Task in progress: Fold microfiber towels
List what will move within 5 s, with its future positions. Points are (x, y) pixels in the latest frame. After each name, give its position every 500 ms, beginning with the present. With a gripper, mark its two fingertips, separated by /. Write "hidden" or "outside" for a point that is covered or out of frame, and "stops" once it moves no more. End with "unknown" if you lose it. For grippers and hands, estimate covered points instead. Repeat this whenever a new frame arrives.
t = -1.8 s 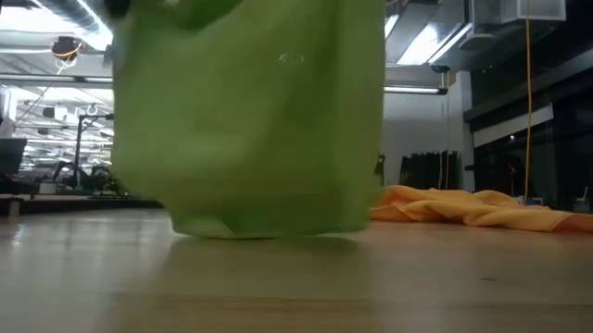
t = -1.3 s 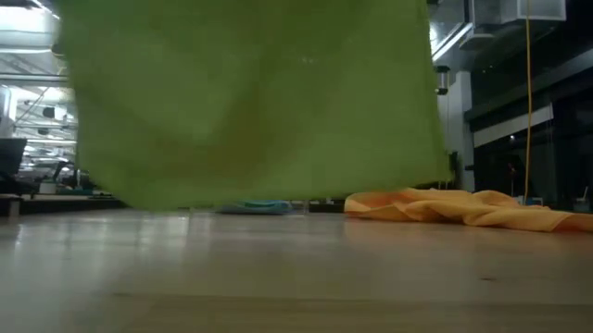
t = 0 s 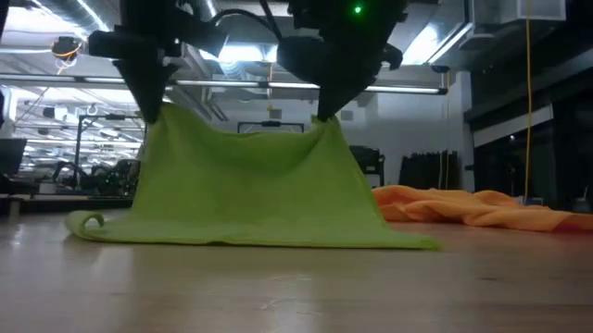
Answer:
green microfiber towel: (255, 192) (250, 199) (243, 197) (227, 228) stops
robot's left gripper: (149, 122)/(149, 122) (115, 143)/(115, 143) (91, 151)/(90, 151) (62, 157)/(39, 155) (77, 65)/(60, 60) (114, 27)/(109, 19) (115, 29)/(110, 21) (114, 28)/(110, 20) outside (110, 15)/(106, 3) (111, 17)/(106, 6)
robot's right gripper: (323, 120)/(323, 120) (342, 157)/(342, 157) (369, 195)/(370, 194) (383, 178)/(386, 179) (359, 99)/(366, 103) (422, 232)/(428, 228) (466, 228)/(468, 221) (475, 206)/(481, 204) (327, 23)/(337, 40) outside outside/(278, 1)

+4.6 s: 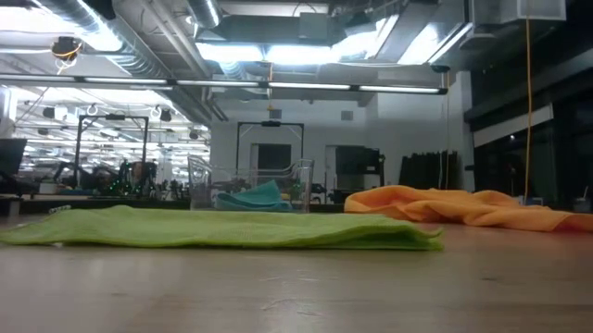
green microfiber towel: (227, 228) (227, 228) (227, 228) (227, 228) (227, 228) (227, 228) (227, 228) (227, 228) (248, 227) (283, 225) (283, 225)
robot's left gripper: (110, 17)/(106, 6) (111, 17)/(106, 6) (111, 17)/(106, 6) (111, 17)/(106, 6) (124, 9)/outside outside (132, 51)/(136, 34) (121, 194)/(129, 198) (177, 217)/(182, 226) (245, 183)/(257, 184) (343, 156)/(363, 146)
robot's right gripper: outside outside/(276, 1) outside/(276, 3) outside outside (380, 77)/(397, 94) (380, 110)/(388, 124) (582, 25)/(552, 55) outside outside outside

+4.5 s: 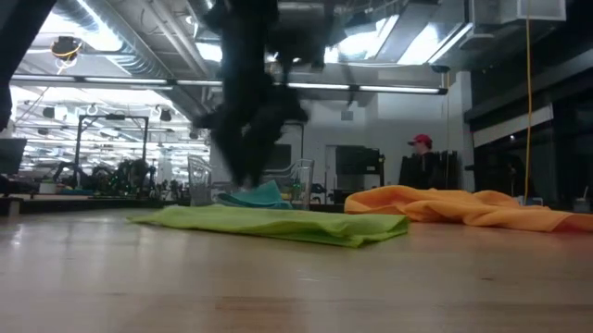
green microfiber towel: (283, 225) (283, 225) (283, 225) (283, 237) (221, 263) stops
robot's left gripper: (245, 183)/(257, 184) (343, 156)/(363, 146) (341, 192)/(363, 181) (306, 250)/(332, 240) (216, 195)/(245, 160) (86, 33)/outside (84, 32)/outside (91, 99)/outside (122, 95)/outside (109, 74)/outside (133, 212)/(88, 202)
robot's right gripper: outside outside outside outside outside outside outside/(526, 12) outside/(453, 68) (496, 54)/(383, 109) (475, 145)/(364, 166) (440, 278)/(351, 249)

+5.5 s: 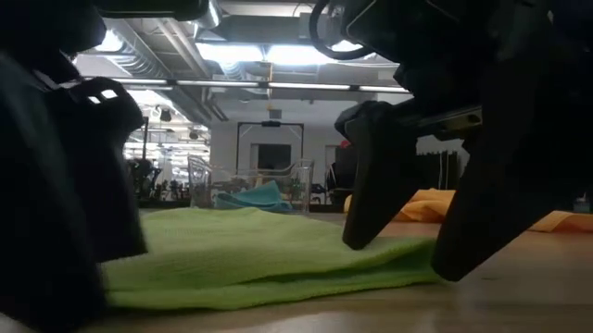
green microfiber towel: (224, 261) (226, 253) (223, 249) (218, 166) (193, 144) (185, 185) (181, 209) (181, 228) (183, 236) stops
robot's left gripper: (139, 306)/outside (137, 305)/outside (120, 322)/outside (93, 123)/(93, 123) outside (105, 133)/(105, 133) (113, 164)/(113, 165) (97, 162)/(95, 168) (55, 63)/(44, 56) outside outside
robot's right gripper: (434, 290)/(351, 257) outside/(370, 306) (385, 319)/(382, 317) (399, 181)/(398, 182) (333, 43)/(332, 44) (271, 138)/(271, 138) (258, 166)/(259, 166) (253, 162)/(256, 165) (296, 93)/(290, 118) (252, 34)/(253, 82) (210, 76)/(236, 101)

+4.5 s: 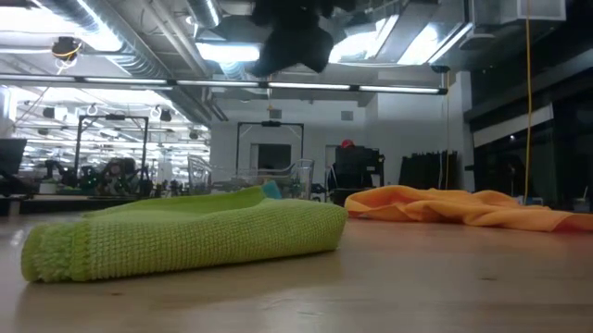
clear plastic bin: (251, 187) (251, 187) (256, 187) (268, 187) (281, 188) (288, 188) (288, 188) (296, 188) stops
teal microfiber towel: (255, 200) (255, 200) (258, 200) (267, 200) (276, 200) (281, 200) stops
robot's left gripper: outside outside outside (119, 5)/outside (128, 10)/(132, 4) (128, 10)/(132, 4) (128, 10)/(132, 3) (127, 9)/(131, 2) (126, 9)/(131, 1) (129, 8)/outside (131, 6)/outside
robot's right gripper: (252, 34)/(253, 82) (210, 76)/(236, 101) (236, 79)/(249, 100) (277, 153)/(295, 162) (330, 157)/(349, 157) (289, 134)/(308, 138) (269, 190)/(288, 195) (286, 203)/(309, 206) (268, 174)/(290, 178) (268, 183)/(288, 185) (286, 142)/(306, 146)

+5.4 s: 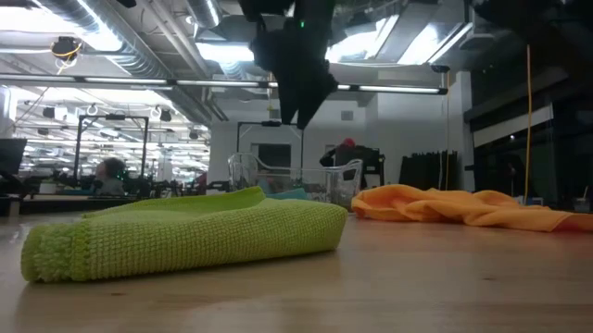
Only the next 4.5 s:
green microfiber towel: (183, 236) (183, 236) (183, 236) (183, 236) (183, 237) (178, 239) (165, 231) (202, 212) (241, 167) (259, 116)
robot's left gripper: (131, 6)/outside outside outside outside outside outside outside outside outside outside
robot's right gripper: (287, 122)/(301, 128) (276, 57)/(279, 84) outside/(223, 3) (191, 133)/(206, 148) (208, 231)/(216, 233) (216, 285)/(219, 273) (209, 279)/(211, 278) (229, 194)/(230, 194) (238, 155)/(239, 155) (249, 93)/(250, 93)

